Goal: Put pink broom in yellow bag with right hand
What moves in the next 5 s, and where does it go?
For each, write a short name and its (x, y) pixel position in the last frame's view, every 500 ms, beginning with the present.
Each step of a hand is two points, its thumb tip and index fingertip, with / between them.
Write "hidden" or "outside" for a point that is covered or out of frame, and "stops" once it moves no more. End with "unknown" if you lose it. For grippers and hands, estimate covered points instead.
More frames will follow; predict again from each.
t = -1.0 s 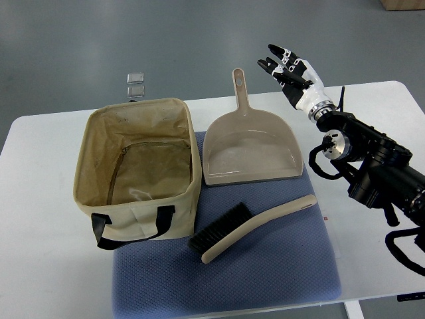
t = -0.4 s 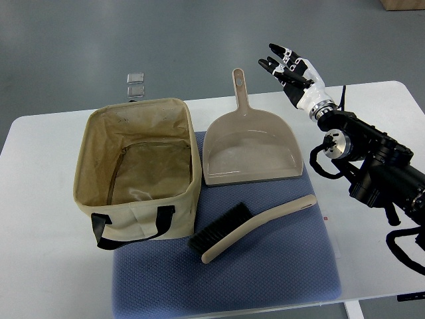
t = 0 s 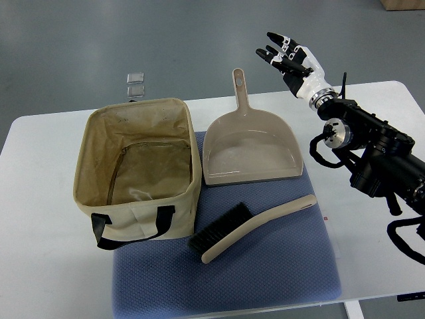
pale pink hand broom with black bristles: (248, 227) (248, 227) (248, 227) (248, 227) (248, 227) (248, 227) (248, 227) (248, 227) (246, 226) (250, 217) (270, 164)
black and white robot right hand: (256, 51)/(268, 34) (253, 51)/(262, 27) (244, 83)/(241, 54) (271, 153)/(251, 133) (286, 195)/(258, 180) (293, 219)/(264, 205) (290, 221)/(263, 206) (288, 218)/(264, 206) (282, 208)/(266, 201) (286, 195)/(272, 189) (309, 147)/(295, 139)

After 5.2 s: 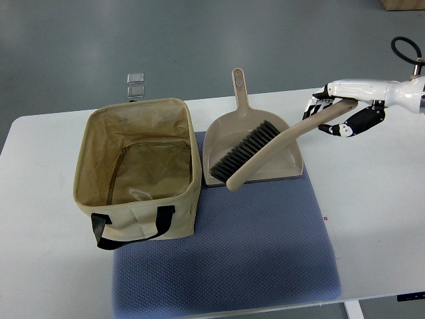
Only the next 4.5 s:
pale pink hand broom with black bristles: (278, 144) (264, 87) (202, 91) (164, 118) (154, 140) (147, 153) stops
black and white robot right hand: (319, 128)/(304, 120) (309, 71)/(294, 61) (245, 71)/(230, 61) (211, 92)/(194, 80) (210, 110)/(188, 93) (228, 104)/(210, 83) (275, 62)/(275, 40) (302, 45)/(313, 26) (296, 64)/(308, 49) (284, 73)/(297, 58)

